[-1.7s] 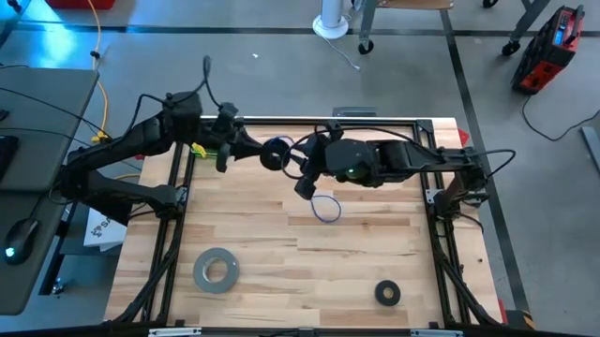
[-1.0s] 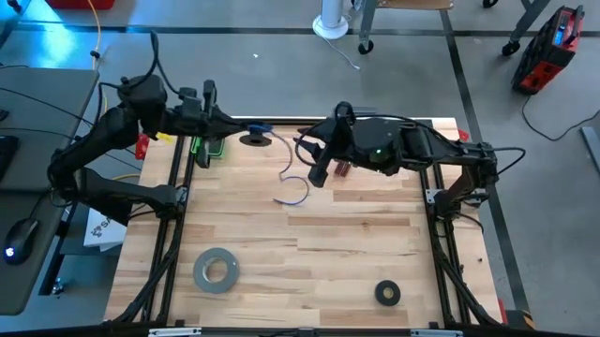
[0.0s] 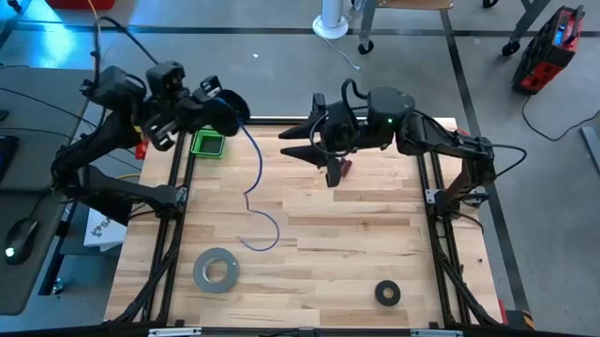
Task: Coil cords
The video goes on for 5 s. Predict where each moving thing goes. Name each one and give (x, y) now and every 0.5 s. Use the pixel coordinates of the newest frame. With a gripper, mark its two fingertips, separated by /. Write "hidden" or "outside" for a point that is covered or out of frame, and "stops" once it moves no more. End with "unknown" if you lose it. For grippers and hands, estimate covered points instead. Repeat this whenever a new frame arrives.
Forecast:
black spool: (229, 111) (239, 115) (248, 119) (270, 141) (282, 140) (287, 132) (285, 125) (279, 118) (279, 116) (275, 115) (272, 113)
blue cord: (254, 183) (267, 181) (279, 179) (281, 195) (290, 195) (293, 192) (294, 184) (296, 163) stops
robot's left gripper: (230, 110)/(230, 110) (246, 119)/(246, 119) (248, 116)/(248, 116) (264, 134)/(264, 134) (275, 134)/(275, 134) (279, 125)/(279, 125) (278, 119)/(278, 119) (272, 112)/(272, 112) (272, 110)/(272, 110) (271, 110)/(271, 110) (263, 107)/(263, 107)
robot's right gripper: (282, 152)/(280, 139) (278, 154)/(276, 141) (280, 159)/(278, 146) (297, 152)/(297, 139) (293, 152)/(294, 139) (294, 154)/(295, 142) (304, 138)/(306, 125) (301, 139)/(304, 126) (297, 135)/(300, 123) (298, 129)/(298, 128) (299, 129)/(299, 129)

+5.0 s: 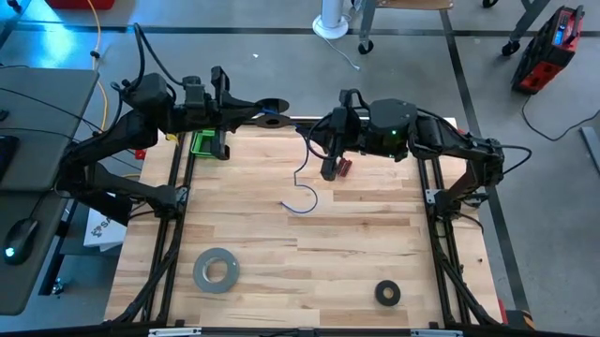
black spool: (272, 113) (270, 110) (282, 112) (296, 121) (306, 128) (309, 130) (309, 130) (314, 126) (319, 112) (307, 102) (291, 104)
blue cord: (296, 161) (292, 159) (292, 162) (296, 168) (299, 173) (300, 173) (301, 173) (302, 172) (307, 166) (307, 162) (299, 161)
robot's left gripper: (263, 107)/(263, 107) (261, 103)/(261, 103) (270, 106)/(270, 106) (288, 116)/(288, 116) (298, 123)/(298, 123) (300, 127)/(300, 127) (300, 124)/(300, 124) (297, 120)/(298, 123) (261, 110)/(264, 118) (277, 128)/(280, 137) (290, 132)/(293, 145)
robot's right gripper: (299, 129)/(299, 129) (300, 136)/(302, 128) (313, 136)/(315, 123) (311, 138)/(313, 125) (310, 146)/(312, 133) (312, 146)/(313, 136) (310, 144)/(311, 138) (311, 138)/(311, 138) (321, 115)/(321, 115) (308, 108)/(308, 108) (297, 106)/(297, 106)

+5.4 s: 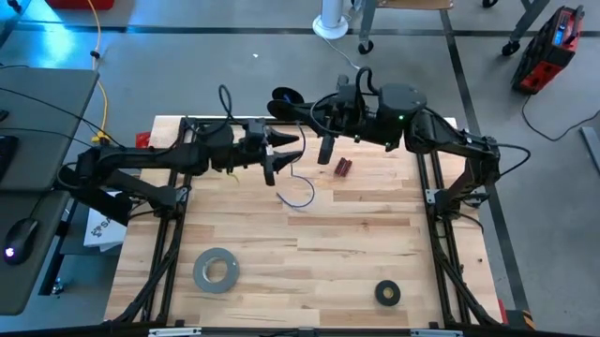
black spool: (286, 104) (285, 103) (284, 104) (289, 113) (297, 101) (300, 108) (300, 127) (301, 135) (302, 143) (291, 164) (280, 174)
blue cord: (296, 160) (296, 160) (296, 158) (290, 157) (286, 155) (283, 157) (278, 160) (274, 160) (269, 159) (279, 168) (284, 173)
robot's left gripper: (299, 140)/(303, 153) (301, 150)/(303, 160) (301, 154)/(302, 156) (294, 149)/(295, 149) (281, 148)/(281, 148) (282, 158)/(282, 158) (264, 150)/(264, 150) (267, 141)/(267, 142) (264, 132)/(264, 132) (277, 141)/(277, 141) (288, 145)/(288, 145)
robot's right gripper: (290, 108)/(290, 108) (290, 107)/(290, 107) (290, 108)/(290, 108) (291, 119)/(291, 119) (302, 107)/(302, 107) (303, 105)/(303, 105) (307, 131)/(307, 131) (311, 140)/(311, 140) (304, 149)/(304, 149) (295, 171)/(295, 171) (286, 178)/(286, 178)

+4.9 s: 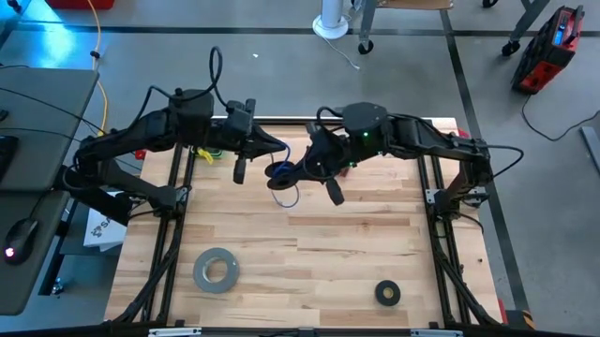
black spool: (281, 175) (277, 170) (274, 161) (272, 149) (272, 144) (274, 139) (276, 137) stops
blue cord: (283, 172) (285, 177) (281, 179) (279, 175) (291, 171) (292, 170) (294, 168) (296, 167) (298, 169) (297, 168) (294, 166)
robot's left gripper: (285, 146)/(285, 146) (296, 153)/(296, 154) (286, 161)/(285, 161) (279, 155)/(278, 159) (280, 147)/(281, 156) (292, 164)/(293, 171) (297, 156)/(297, 165) (311, 157)/(311, 166) (306, 157)/(306, 166) stops
robot's right gripper: (287, 178)/(287, 178) (282, 172)/(282, 172) (280, 160)/(280, 160) (280, 151)/(280, 151) (280, 145)/(280, 145) (281, 140)/(281, 140) (287, 137)/(287, 137) stops

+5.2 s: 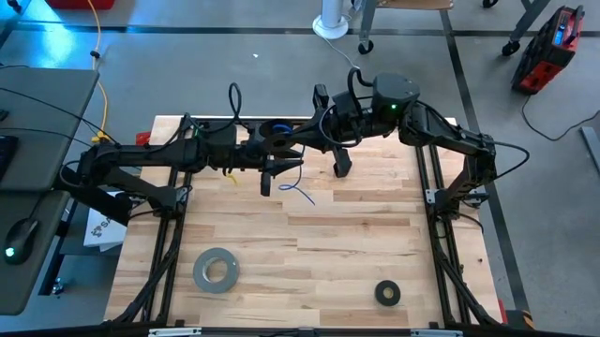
black spool: (277, 136) (283, 133) (292, 124) (295, 112) (296, 112) (299, 130) (300, 131) (302, 140) (300, 153) (297, 169) (289, 172)
blue cord: (294, 166) (294, 168) (287, 168) (280, 165) (269, 160) (264, 157) (263, 170) (261, 166) (266, 169) (272, 170) (278, 170)
robot's left gripper: (303, 156)/(303, 161) (302, 160)/(302, 160) (288, 161)/(288, 162) (274, 163)/(274, 163) (261, 153)/(261, 153) (254, 145)/(254, 145) (254, 156)/(254, 156) (248, 154)/(248, 154) (259, 149)/(259, 149) (268, 141)/(268, 141) (283, 139)/(283, 139)
robot's right gripper: (287, 137)/(287, 137) (287, 137)/(287, 137) (301, 126)/(301, 126) (302, 113)/(302, 113) (303, 115)/(303, 115) (306, 131)/(306, 131) (306, 132)/(306, 132) (308, 142)/(308, 142) (304, 158)/(304, 158) (303, 171)/(303, 171) (296, 174)/(296, 174)

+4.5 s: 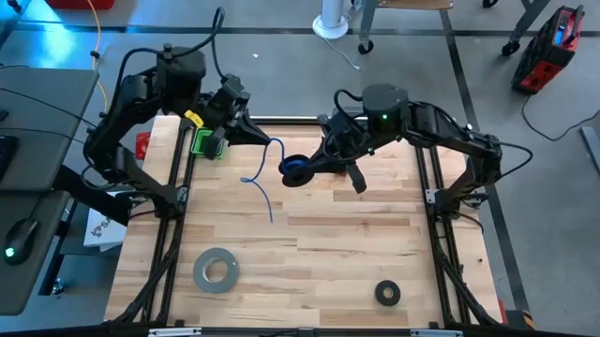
black spool: (296, 170) (289, 172) (284, 171) (282, 163) (281, 158) (284, 143) (290, 119) (291, 97) (284, 95) stops
blue cord: (272, 170) (279, 170) (282, 172) (285, 175) (303, 168) (301, 159) (317, 138) (310, 125) (309, 118) stops
robot's left gripper: (269, 141)/(269, 141) (283, 138)/(283, 138) (288, 141)/(288, 141) (290, 143)/(290, 143) (293, 150)/(293, 150) (283, 151)/(281, 153) (279, 136)/(280, 146) (280, 128)/(284, 136) (294, 119)/(298, 130) (313, 120)/(316, 129) (322, 119)/(326, 128)
robot's right gripper: (303, 171)/(303, 171) (296, 174)/(296, 174) (293, 169)/(293, 169) (292, 161)/(292, 161) (294, 156)/(294, 156) (295, 143)/(295, 143) (305, 118)/(305, 118) (298, 100)/(298, 100) (293, 95)/(293, 95) stops

